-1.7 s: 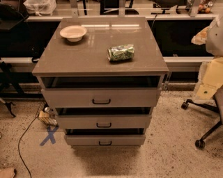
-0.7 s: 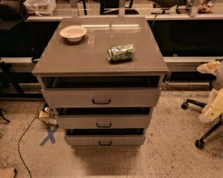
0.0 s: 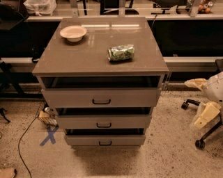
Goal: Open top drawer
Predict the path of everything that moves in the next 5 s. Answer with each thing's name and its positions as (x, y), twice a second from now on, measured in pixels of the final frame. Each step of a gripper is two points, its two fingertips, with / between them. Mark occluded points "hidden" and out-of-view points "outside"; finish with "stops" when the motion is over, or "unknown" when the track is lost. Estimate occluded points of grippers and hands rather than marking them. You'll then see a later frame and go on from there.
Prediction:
robot gripper: (185, 83)/(193, 127) (172, 82)/(179, 126) (154, 81)/(161, 123) (151, 82)/(157, 124) (145, 82)/(151, 123) (138, 82)/(143, 120) (134, 82)/(138, 117) (133, 84)/(135, 111) (136, 87)/(136, 103) (137, 89)/(136, 103) (137, 91)/(136, 104)

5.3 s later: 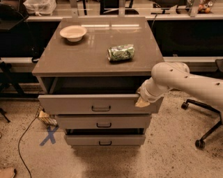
grey top drawer: (101, 95) (101, 95) (101, 97) (101, 98) (101, 98) (101, 99) (101, 99) (101, 99) (101, 99) (101, 99) (101, 101)
robot gripper: (137, 92)/(136, 105) (137, 93)/(136, 106) (137, 95)/(137, 109) (138, 98)/(137, 111) (138, 99)/(137, 112) (138, 99)/(138, 113) (138, 99)/(138, 113) (140, 95)/(140, 120) (139, 92)/(141, 128) (137, 95)/(141, 131) (137, 102)/(140, 126)

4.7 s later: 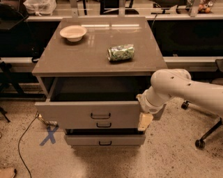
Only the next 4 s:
grey top drawer: (101, 99) (100, 102) (100, 104) (100, 106) (100, 107) (100, 108) stops
robot gripper: (137, 96)/(140, 130) (138, 105)/(140, 123) (139, 109)/(140, 123) (140, 111)/(141, 126) (141, 114)/(141, 129) (141, 116)/(141, 131) (141, 118)/(141, 132) stops

